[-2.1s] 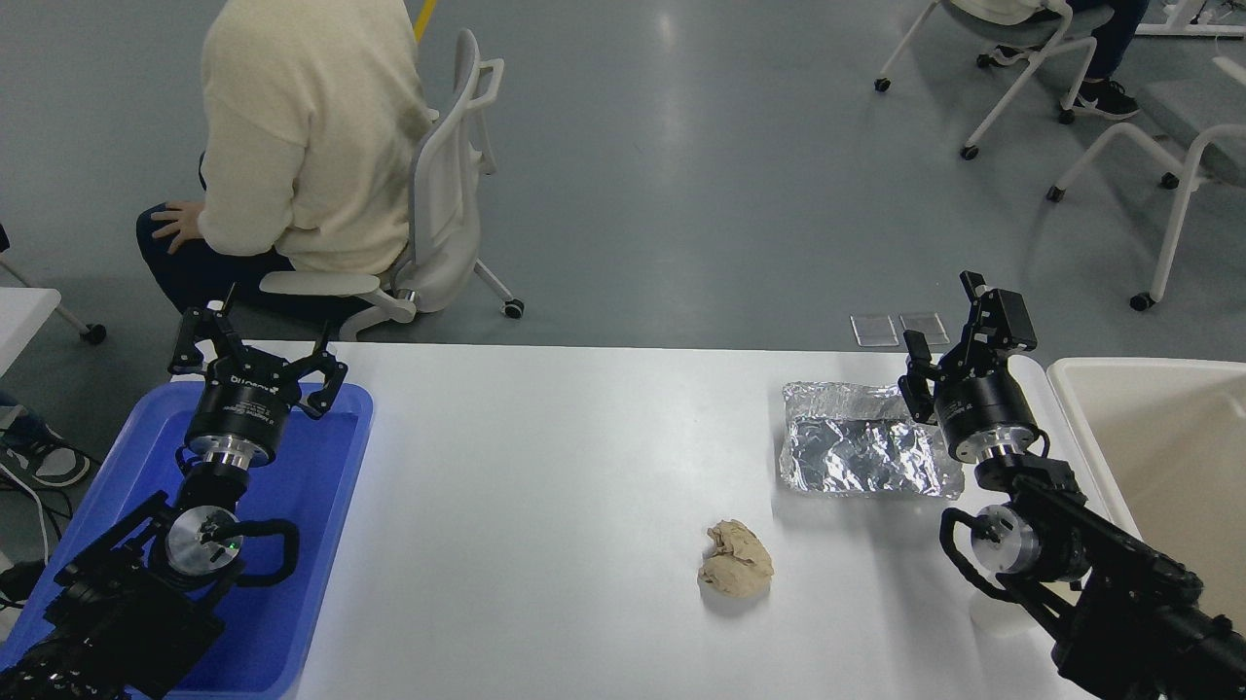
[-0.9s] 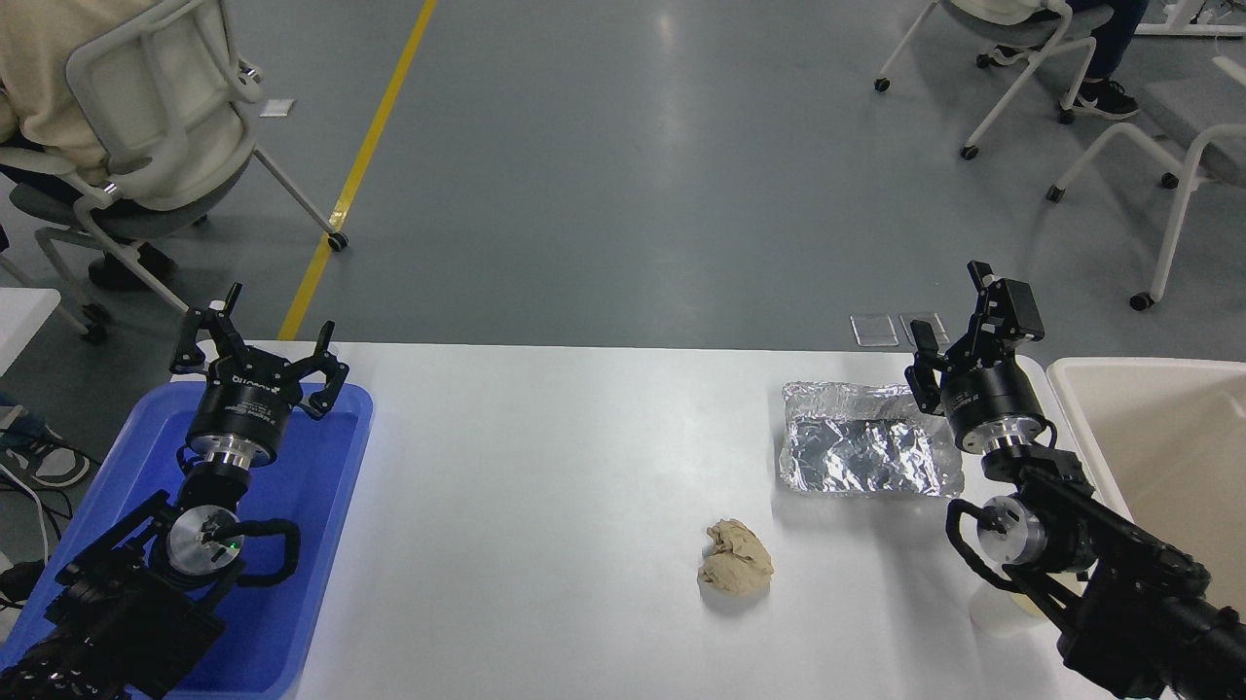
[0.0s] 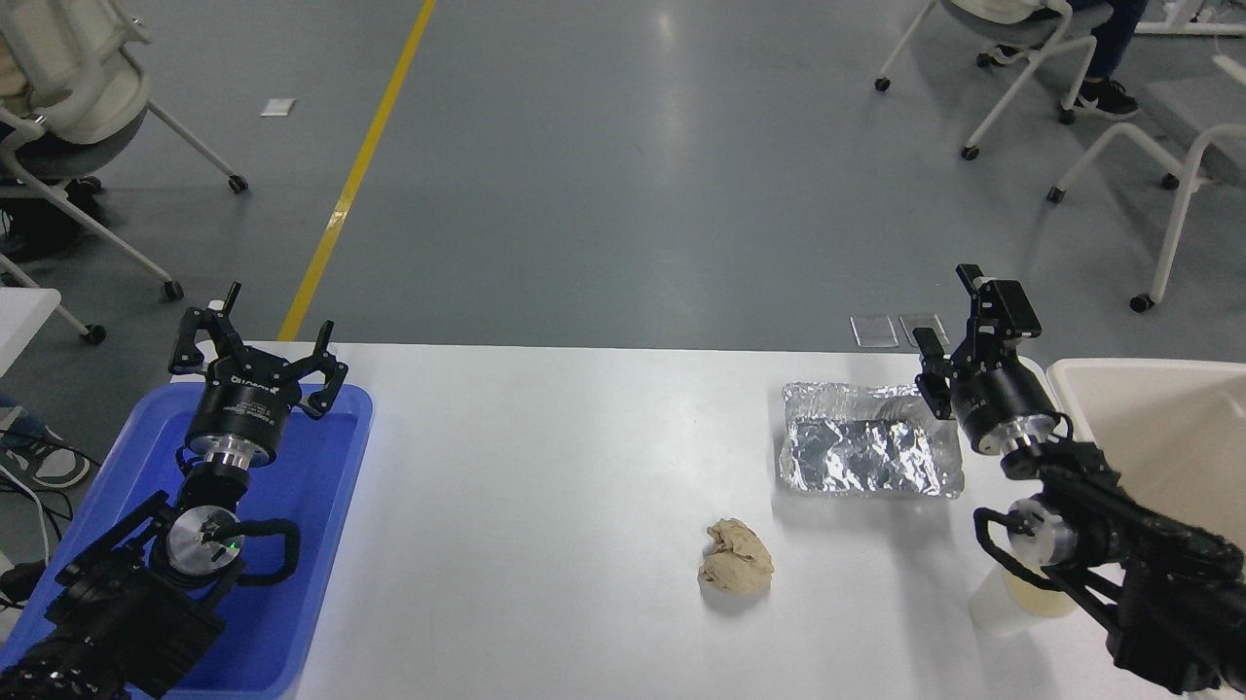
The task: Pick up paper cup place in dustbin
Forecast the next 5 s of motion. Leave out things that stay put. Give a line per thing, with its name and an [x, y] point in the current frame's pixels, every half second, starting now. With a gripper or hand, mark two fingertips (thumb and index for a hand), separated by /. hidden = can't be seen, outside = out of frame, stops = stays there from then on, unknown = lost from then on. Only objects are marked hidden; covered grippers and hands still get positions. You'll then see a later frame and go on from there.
human hand on the left: outside outside outside [51, 59]/[42, 74] [99, 89]/[111, 119] [140, 83]/[152, 112] [153, 78]/[165, 107] [148, 76]/[159, 104] [170, 97]/[184, 125] [196, 120]/[213, 145] [185, 111]/[205, 132]
human hand on the right: outside outside [4, 75]/[8, 100] [74, 49]/[88, 61] [91, 66]/[99, 87] [146, 56]/[155, 76] [160, 48]/[171, 64] [153, 56]/[166, 72] [187, 79]/[210, 92] [224, 99]/[254, 108] [229, 98]/[249, 116]
robot's right gripper: [954, 268]/[920, 327] [960, 285]/[990, 331] [999, 410]/[1070, 439] [976, 361]/[1071, 385] [1003, 328]/[1119, 321] [1029, 380]/[1146, 360] [1056, 461]/[1170, 455] [1052, 510]/[1153, 509] [1040, 559]/[1132, 561] [1055, 595]/[1090, 597] [1065, 594]/[1065, 594]

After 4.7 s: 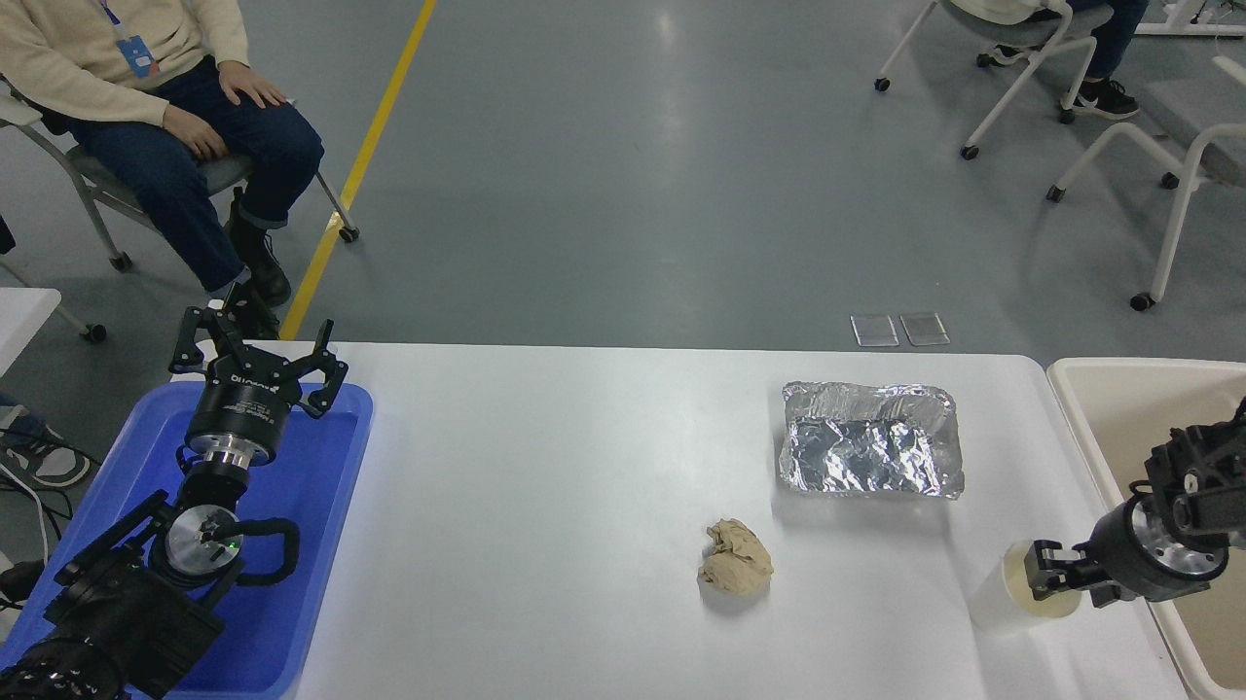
white paper cup: [1026, 589] [1025, 581] [1033, 540] [1060, 454] [1102, 373] [1162, 360] hidden hidden hidden hidden hidden
human hand on the left: [206, 126]/[226, 150] [173, 102]/[194, 121] [146, 86]/[167, 103] [134, 82]/[155, 98] stops
human hand on the right: [232, 99]/[263, 107] [227, 97]/[241, 120] [221, 93]/[225, 128] [214, 89]/[220, 125] stops
robot's right gripper: [1069, 596]/[1069, 596] [1062, 595]/[1062, 595] [1077, 582]/[1077, 582] [1110, 461]/[1110, 461] [1158, 381]/[1158, 381] [1203, 349]/[1203, 349] outside outside outside outside outside

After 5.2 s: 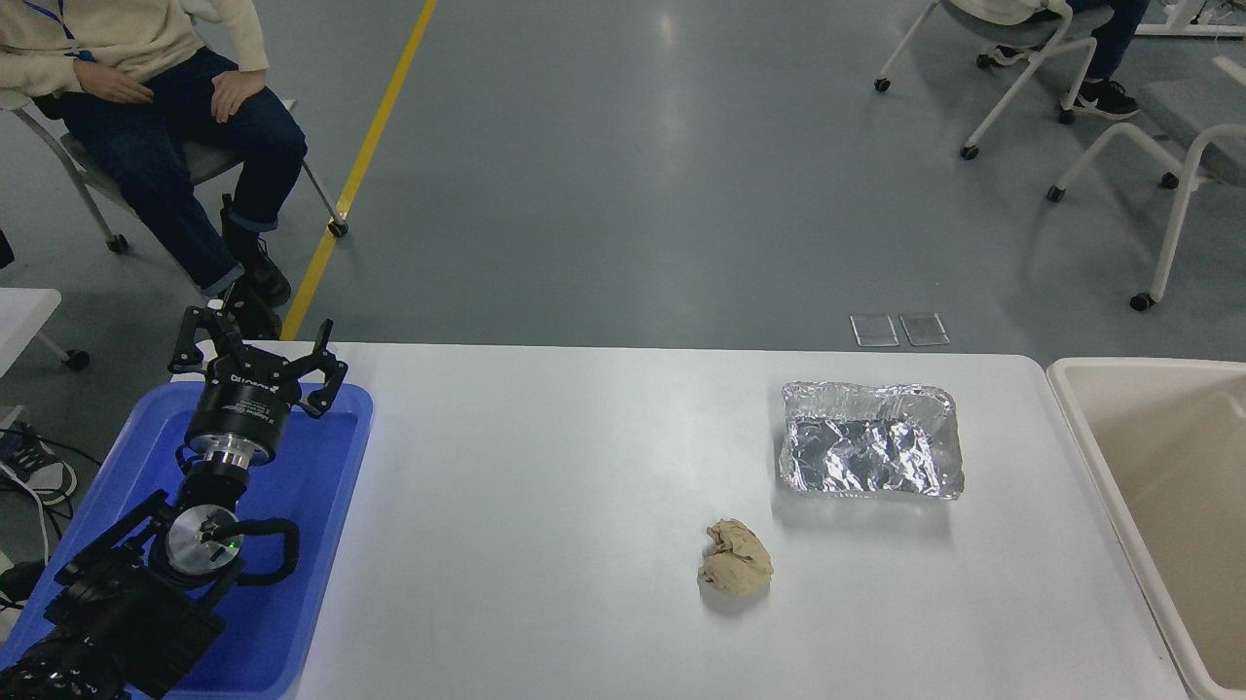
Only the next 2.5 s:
human hand on the right: [212, 87]/[216, 122] [202, 84]/[205, 119] [190, 84]/[195, 119] [147, 89]/[150, 125] [109, 95]/[115, 132] [101, 95]/[107, 132]
robot's right gripper: outside outside [1214, 500]/outside [1108, 486]/[1210, 511] [1055, 404]/[1164, 401] [1012, 312]/[1124, 291]

